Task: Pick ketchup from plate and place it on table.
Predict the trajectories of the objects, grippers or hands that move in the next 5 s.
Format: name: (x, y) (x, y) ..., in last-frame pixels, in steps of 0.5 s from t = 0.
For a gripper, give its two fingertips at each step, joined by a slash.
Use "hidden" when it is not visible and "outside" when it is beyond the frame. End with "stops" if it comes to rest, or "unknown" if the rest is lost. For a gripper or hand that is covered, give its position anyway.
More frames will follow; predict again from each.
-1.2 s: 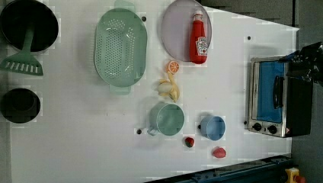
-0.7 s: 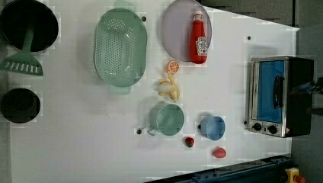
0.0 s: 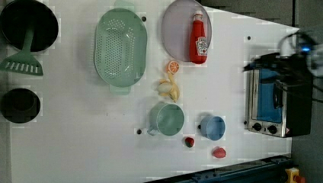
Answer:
red ketchup bottle: (198, 39) (198, 39) (198, 39) (198, 39) (198, 39) (196, 35) (204, 35) (214, 35) (262, 33) (268, 60) (238, 80)
black robot gripper: (243, 69)/(260, 81) (214, 69)/(231, 74) (203, 59)/(220, 64) (193, 51)/(210, 54) (185, 52)/(203, 53) (187, 45)/(198, 49) (196, 45)/(206, 49) (206, 44)/(216, 48) (253, 44)/(264, 49) (257, 67)/(268, 73) (229, 86)/(239, 91)

